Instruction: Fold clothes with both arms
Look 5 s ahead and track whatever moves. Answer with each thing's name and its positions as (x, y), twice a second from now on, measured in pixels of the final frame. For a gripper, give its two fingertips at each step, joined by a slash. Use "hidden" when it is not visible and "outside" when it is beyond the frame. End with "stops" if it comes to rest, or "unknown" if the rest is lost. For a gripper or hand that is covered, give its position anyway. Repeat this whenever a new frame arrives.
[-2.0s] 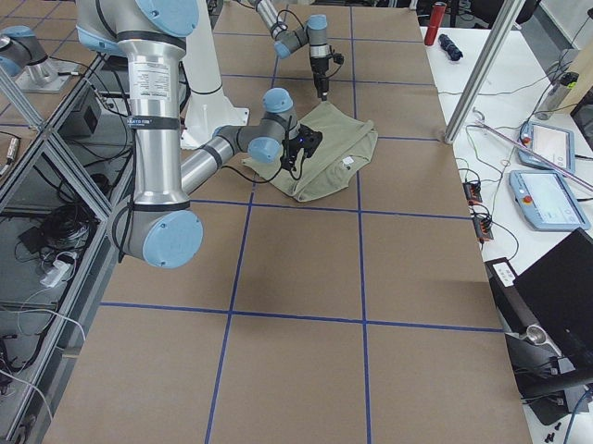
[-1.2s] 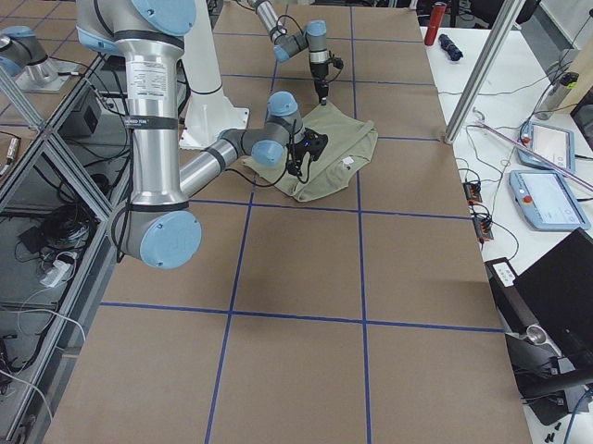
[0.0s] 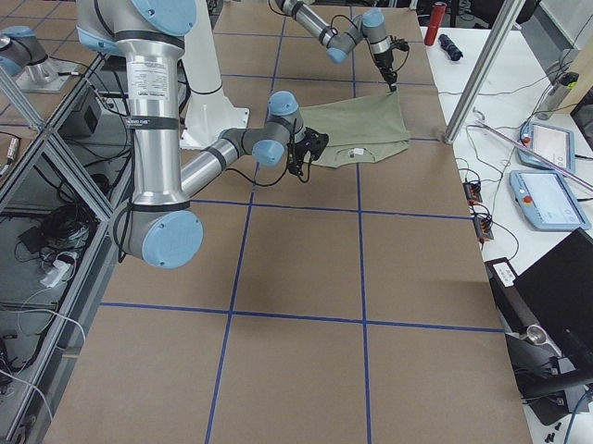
robot's left gripper: (393, 92)/(394, 92) (407, 96)/(407, 96) (401, 89)/(405, 91) (382, 77)/(385, 78) (380, 73)/(383, 74) (379, 73)/(382, 74) (379, 73)/(383, 73) (380, 72)/(383, 72) (365, 57)/(368, 57) (351, 47)/(353, 46) (351, 45)/(353, 44)
robot's right gripper: (313, 155)/(302, 174) (317, 147)/(306, 167) (321, 137)/(312, 155) (317, 125)/(313, 141) (309, 125)/(312, 139) (306, 135)/(311, 147) (295, 151)/(302, 162) (296, 145)/(304, 155) (322, 135)/(330, 146) (338, 140)/(346, 150) (351, 159)/(359, 169)

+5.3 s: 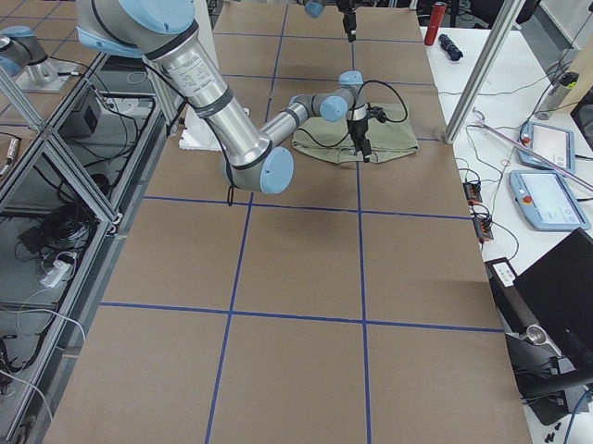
olive green shirt: (356, 131) (356, 131) (356, 131) (356, 131) (356, 131) (356, 131) (353, 132) (348, 134) (344, 136) (340, 137) (338, 138)
robot's left gripper: (351, 44)/(353, 42) (351, 44)/(354, 42) (352, 44)/(354, 43) (352, 44)/(354, 43) (352, 44)/(355, 43) (353, 44)/(355, 42) (352, 44)/(355, 42) (352, 45)/(354, 44) (333, 67)/(337, 65) (299, 92)/(304, 93) (278, 104)/(283, 106)
robot's right gripper: (358, 152)/(366, 162) (340, 133)/(338, 147) (319, 133)/(308, 148) (306, 137)/(293, 150) (307, 139)/(294, 152) (307, 141)/(296, 152) (304, 144)/(300, 149) (302, 144)/(301, 145) (290, 144)/(289, 146) (279, 144)/(278, 145) (278, 144)/(276, 145)

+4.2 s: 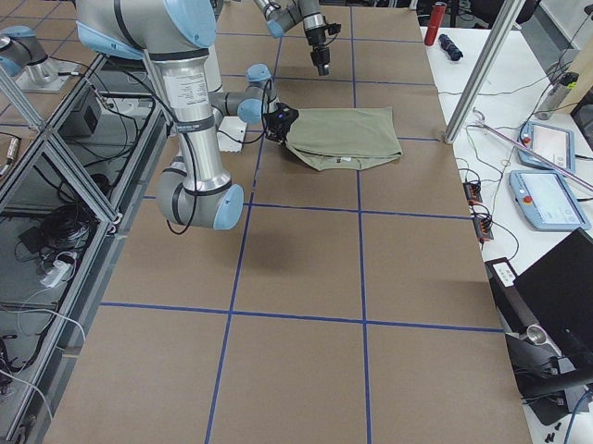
robot's left gripper: (322, 77)/(326, 76) (290, 98)/(295, 99) (275, 106)/(279, 108) (272, 108)/(276, 111) (274, 110)/(274, 110) (268, 92)/(269, 92) (292, 81)/(293, 81) (334, 82)/(334, 82) (355, 92)/(355, 92) (372, 92)/(375, 93) (374, 86)/(377, 87)
robot's right gripper: (285, 144)/(284, 145) (278, 144)/(277, 145) (278, 144)/(276, 145) (277, 144)/(276, 145) (277, 143)/(276, 144) (274, 135)/(273, 136) (301, 127)/(300, 128) (344, 134)/(343, 136) (361, 140)/(360, 141) (380, 149)/(374, 158) (392, 147)/(383, 165)

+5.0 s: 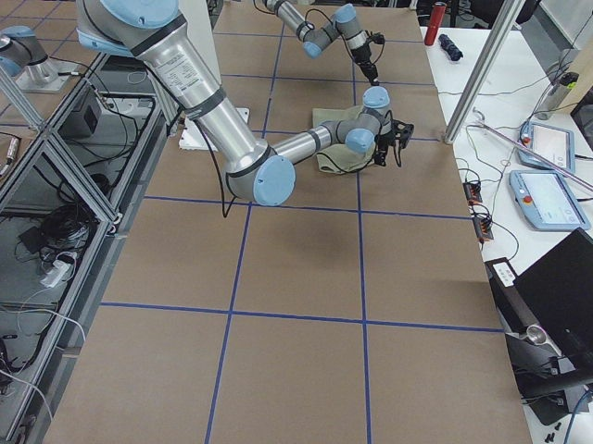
robot's left gripper: (373, 85)/(376, 86) (369, 57)/(370, 59) (369, 23)/(366, 27) (363, 1)/(361, 6) outside/(352, 5) outside/(348, 5) stops
robot's right gripper: (393, 148)/(384, 166) (395, 188)/(392, 210) (397, 241)/(405, 267) (379, 270)/(387, 299) (368, 275)/(375, 305) (359, 277)/(365, 307) (353, 282)/(358, 312) stops

